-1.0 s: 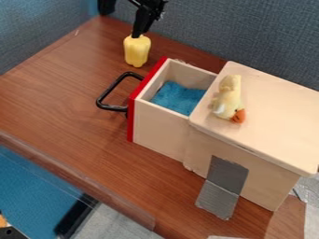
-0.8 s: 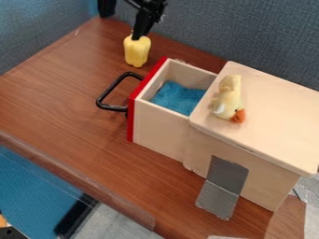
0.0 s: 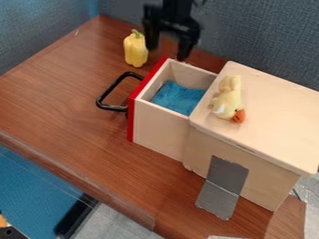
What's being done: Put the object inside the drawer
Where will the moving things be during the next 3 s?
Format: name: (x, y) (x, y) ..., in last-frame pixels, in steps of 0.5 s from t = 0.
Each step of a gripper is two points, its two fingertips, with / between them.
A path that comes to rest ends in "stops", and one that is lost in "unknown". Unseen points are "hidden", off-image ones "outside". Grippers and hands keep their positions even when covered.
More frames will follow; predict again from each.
spotted plush toy with white loop: (170, 73) hidden hidden hidden (176, 37) (181, 74) (175, 97)
black robot gripper: (151, 49)/(181, 60) (154, 68)/(183, 79) (156, 75)/(177, 84) (161, 42)/(180, 50) (167, 36)/(185, 44) (170, 67)/(193, 79) (159, 77)/(191, 93)

